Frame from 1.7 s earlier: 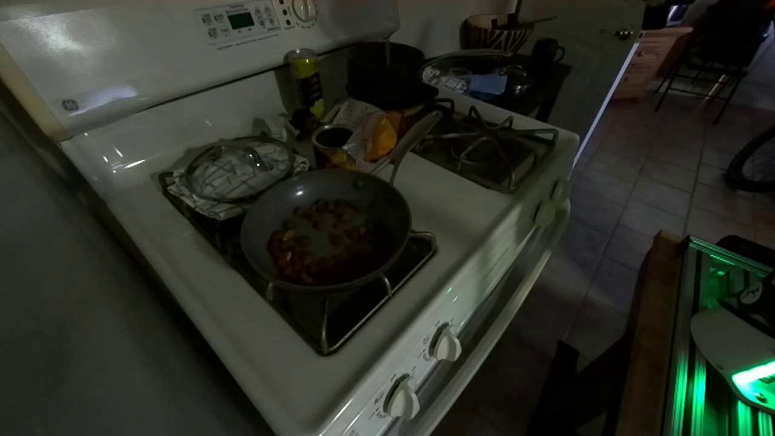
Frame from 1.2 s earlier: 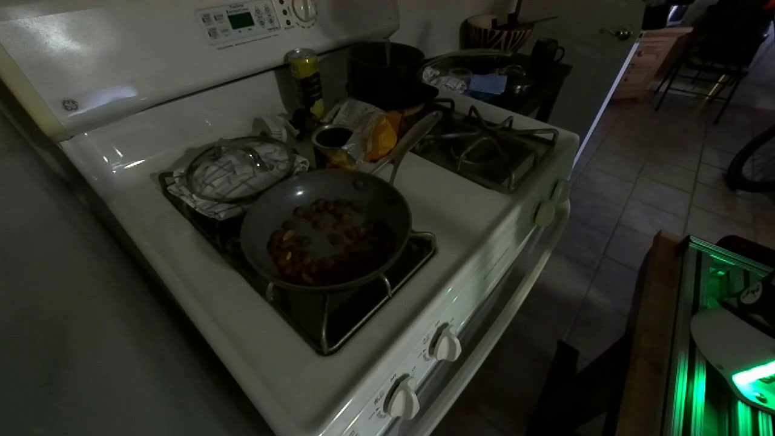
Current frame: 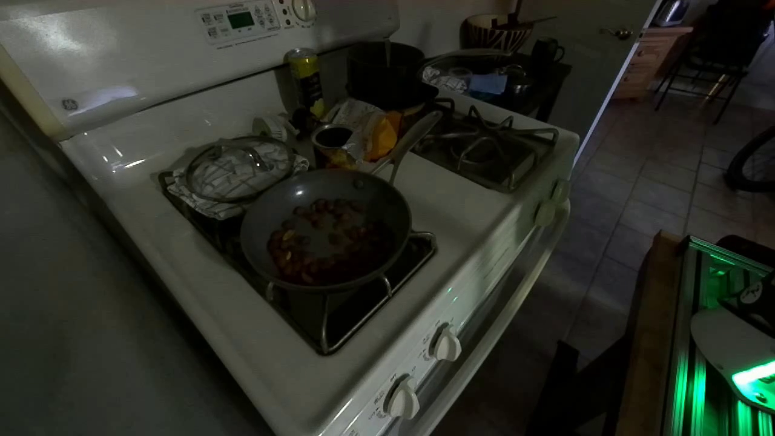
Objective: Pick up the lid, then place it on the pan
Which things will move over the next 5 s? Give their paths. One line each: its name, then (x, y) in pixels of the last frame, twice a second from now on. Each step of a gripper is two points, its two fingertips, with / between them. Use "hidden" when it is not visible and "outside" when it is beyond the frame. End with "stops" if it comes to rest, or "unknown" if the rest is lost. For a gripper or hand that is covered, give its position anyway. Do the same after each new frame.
gripper: outside outside outside outside (328, 45)/(287, 70) (294, 67)/(250, 88) (291, 98)/(253, 128) (274, 128)/(241, 159) (264, 150)/(238, 177) (265, 148)/(243, 167) (266, 156)/(247, 173)

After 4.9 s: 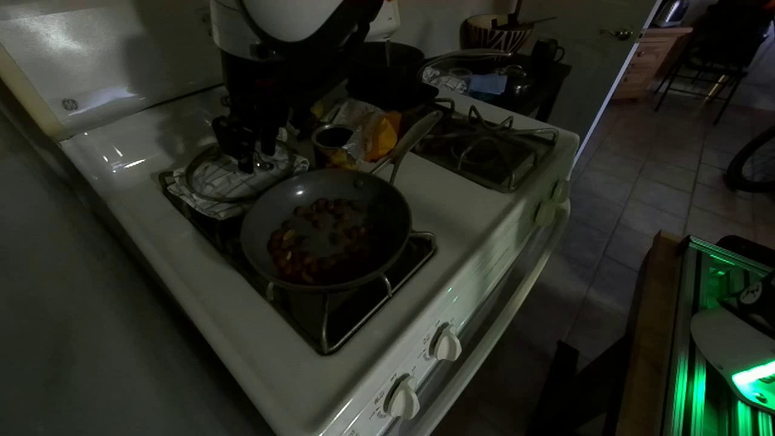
glass lid with metal handle: (240, 168) (238, 168) (234, 155) (244, 123) (274, 120) (309, 141) (327, 150) (333, 178) (331, 219) (327, 225) (323, 230)
gripper: (268, 154)/(248, 171) (257, 160)/(250, 166) (254, 152)/(248, 157) (261, 111)/(255, 117) (301, 98)/(298, 104) (340, 129)/(339, 137) (361, 128)/(361, 136) (356, 167)/(358, 176) (358, 198)/(360, 207) (353, 205)/(355, 213) (347, 213)/(350, 222)

